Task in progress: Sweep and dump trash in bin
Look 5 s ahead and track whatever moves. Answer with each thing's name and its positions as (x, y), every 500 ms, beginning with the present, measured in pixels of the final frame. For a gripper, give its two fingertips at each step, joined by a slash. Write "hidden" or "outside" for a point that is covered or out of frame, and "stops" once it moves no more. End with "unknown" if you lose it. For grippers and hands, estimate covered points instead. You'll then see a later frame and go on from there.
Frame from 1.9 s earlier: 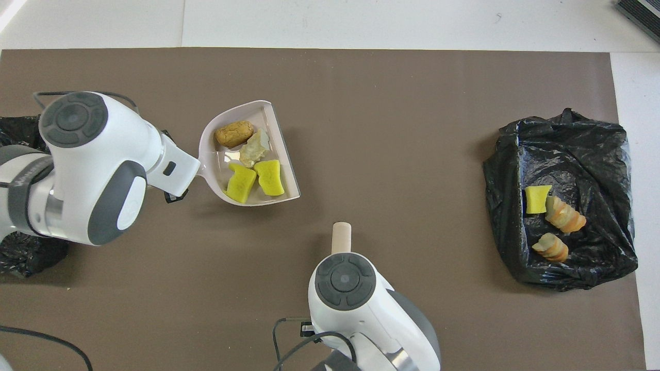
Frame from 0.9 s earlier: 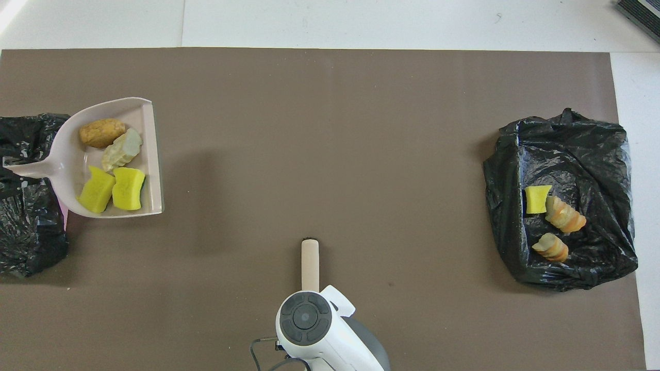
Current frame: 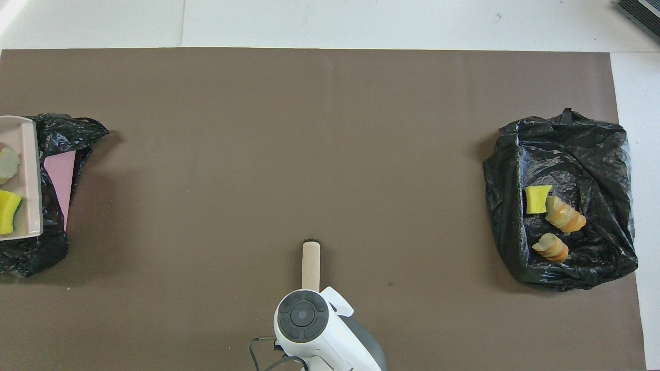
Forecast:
beige dustpan: (0, 179) (0, 183) (0, 185) hidden hidden hidden hidden hidden hidden (0, 165) (0, 169)
pale dumpling-shaped food piece: (2, 167) hidden hidden (28, 184) stops
yellow sponge piece: (4, 211) (2, 210) (0, 205) (0, 198) (0, 199) (0, 204) hidden hidden hidden (36, 194) (23, 194)
robot's right gripper: (317, 348)/(305, 348) (318, 350)/(306, 350) (324, 343)/(300, 343) (358, 298)/(314, 291) (467, 233)/(417, 224) (572, 205)/(511, 193) (622, 187)/(559, 170) (623, 185)/(560, 167) (634, 189)/(569, 172) (650, 192)/(584, 177) (649, 191)/(583, 178)

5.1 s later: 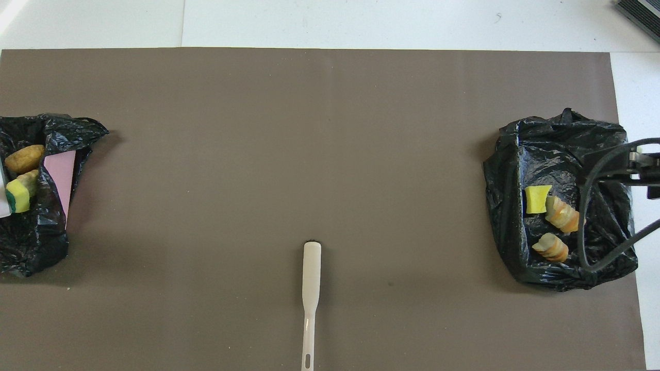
beige dustpan: (0, 170) hidden (0, 162) (74, 160) (145, 155) (211, 153) (273, 148) (304, 155) (309, 157) stops
yellow sponge piece: (19, 195) (8, 204) (8, 204) (8, 204) (8, 204) hidden (8, 204) stops
robot's left gripper: outside outside outside outside (101, 203)/(88, 193) (185, 209)/(171, 203) (260, 197)/(246, 193) (304, 198)/(292, 196) (297, 178)/(259, 177) (209, 137)/(165, 141) (129, 138)/(81, 141)

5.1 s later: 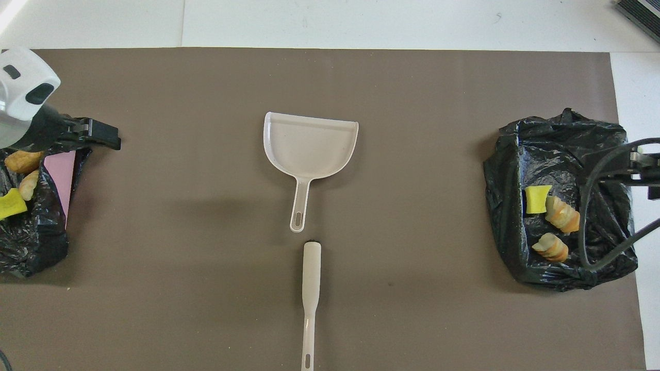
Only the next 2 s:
robot's left gripper: (115, 142)/(67, 145) (98, 160)/(46, 160) (82, 181)/(27, 179) (78, 183)/(23, 179) (74, 182)/(17, 179)

